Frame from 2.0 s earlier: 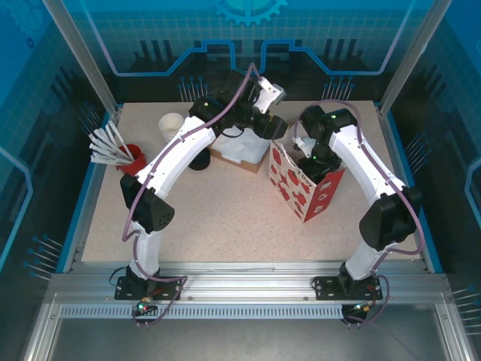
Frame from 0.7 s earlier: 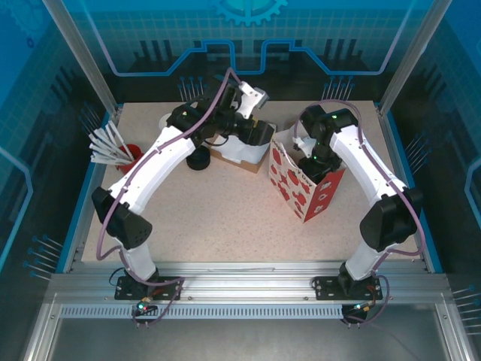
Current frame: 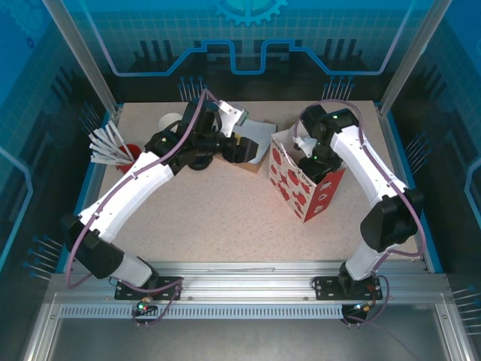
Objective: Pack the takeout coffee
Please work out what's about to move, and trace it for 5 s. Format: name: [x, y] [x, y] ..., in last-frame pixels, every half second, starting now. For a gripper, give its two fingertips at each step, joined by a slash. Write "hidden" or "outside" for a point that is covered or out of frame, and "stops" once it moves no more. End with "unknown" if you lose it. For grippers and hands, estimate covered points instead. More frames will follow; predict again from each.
robot's left gripper: [242, 140]/[257, 148] [236, 145]/[252, 152] stops

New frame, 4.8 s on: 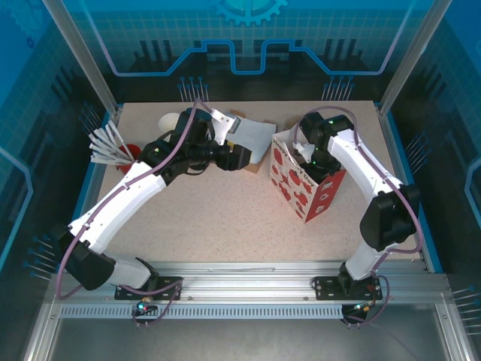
robot's left gripper: [234, 147]/[250, 154] [234, 148]/[249, 155] [233, 149]/[249, 156] [233, 150]/[248, 158] [232, 151]/[248, 158] [233, 153]/[248, 161] [233, 153]/[248, 161] [233, 153]/[248, 161] [232, 155]/[248, 163] [175, 149]/[194, 147] [114, 160]/[131, 148]
robot's right gripper: [307, 187]/[322, 179] [307, 187]/[321, 179] [307, 188]/[321, 181] [306, 189]/[320, 182] [305, 190]/[319, 183] [306, 192]/[319, 185] [303, 188]/[323, 178] [302, 174]/[324, 164] [300, 143]/[323, 133] [232, 154]/[248, 130] [199, 188]/[210, 163]

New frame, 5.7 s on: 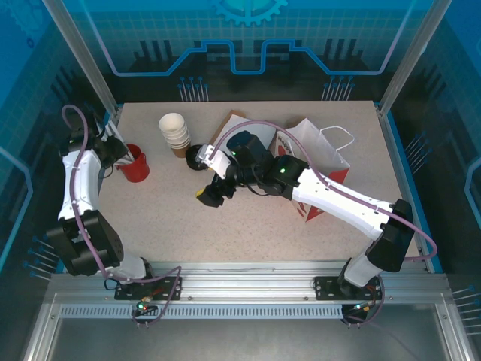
white wrapped straw: [115, 148] [115, 148] [117, 147] [116, 141] [116, 135] [115, 132] hidden hidden hidden hidden hidden
robot's left gripper: [115, 157]/[122, 151] [119, 155]/[119, 155] [115, 159]/[124, 153] [118, 161]/[122, 158] [118, 156]/[118, 156] [110, 128]/[110, 127] [234, 114]/[234, 114] [267, 125]/[269, 125] [274, 121]/[284, 125] [233, 119]/[248, 120] [231, 140]/[249, 143]
robot's right gripper: [198, 193]/[208, 169] [198, 194]/[209, 169] [199, 194]/[209, 171] [199, 195]/[209, 171] [201, 195]/[212, 171] [231, 164]/[247, 139] [312, 139]/[340, 124] [322, 148]/[351, 137] [305, 157]/[329, 146] [286, 156]/[308, 140] [278, 152]/[299, 137]

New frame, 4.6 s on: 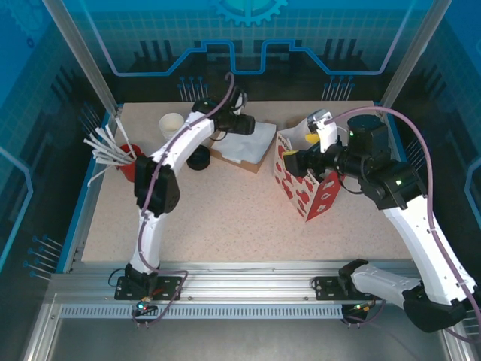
white paper napkin: [243, 140] [243, 140] [243, 140] [243, 140] [244, 139] [239, 117] [233, 107] [247, 92] [273, 90] [302, 94] [317, 121]
robot's left gripper: [232, 126]/[249, 128] [231, 139]/[249, 143] [233, 142]/[249, 146] [237, 143]/[244, 144] [240, 141]/[240, 141] [236, 120]/[236, 121] [228, 114]/[229, 114] [224, 93]/[225, 93] [245, 106]/[245, 106] [256, 112]/[259, 113] [255, 121]/[264, 122]
robot's right gripper: [284, 154]/[306, 138] [276, 152]/[297, 137] [275, 154]/[295, 138] [273, 156]/[293, 140] [272, 156]/[293, 141] [272, 156]/[293, 141] [274, 146]/[296, 131] [277, 115]/[298, 109] [273, 105]/[278, 106] [297, 104]/[298, 104] [334, 88]/[335, 87]

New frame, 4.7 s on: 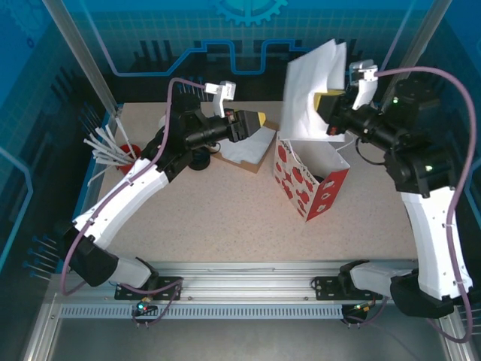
white paper napkin: [313, 95] [319, 138] [341, 131] [332, 135] [323, 140] [319, 143] [317, 146] [315, 150] [314, 150] stops
robot's left gripper: [257, 115]/[264, 116] [254, 123]/[263, 125] [254, 128]/[265, 131] [256, 131]/[267, 135] [255, 134]/[266, 137] [255, 136]/[266, 140] [253, 141]/[265, 145] [245, 146]/[258, 150] [231, 154]/[246, 159] stops
robot's right gripper: [317, 96]/[317, 96] [331, 94]/[332, 94] [348, 96]/[349, 96] [329, 115]/[330, 115] [314, 138]/[315, 138] [303, 151]/[312, 146] [311, 143]/[327, 136] [307, 152]/[313, 150] [315, 142]/[330, 137] [320, 138]/[330, 136] [319, 130]/[322, 130]

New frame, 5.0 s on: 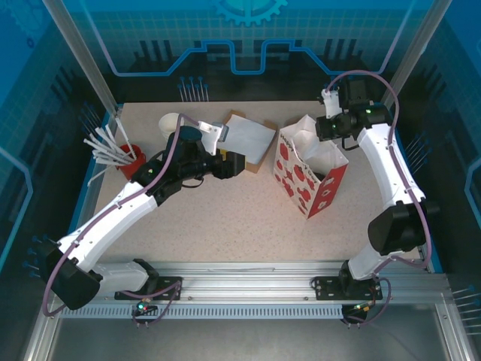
red floral paper bag: [309, 165] [302, 158] [300, 156] [300, 156] [300, 156] [299, 155] [296, 154] [294, 156] stops
white paper napkin: [312, 147] [306, 139] [303, 136] [302, 136] [302, 136] [302, 136] [299, 135] [297, 138] [296, 139] stops
coffee cup with black lid: [315, 183] [306, 174] [305, 171] [305, 171] [305, 171] [304, 170] [300, 170] [295, 171] hidden hidden hidden
robot's left gripper: [230, 154]/[245, 159] [230, 155]/[245, 160] [223, 158]/[239, 163] [170, 166]/[196, 164] [135, 171]/[161, 162] [143, 176]/[168, 170] [149, 169]/[173, 165] [152, 166]/[177, 163] [156, 164]/[181, 163] stops
robot's right gripper: [319, 130]/[322, 130] [316, 121]/[318, 121] [309, 111]/[323, 110] [339, 142]/[372, 142] [348, 171]/[378, 178] [337, 178]/[363, 185] [331, 169]/[357, 173] [322, 167]/[348, 168] [316, 168]/[342, 167] [316, 168]/[342, 167] [312, 169]/[338, 166]

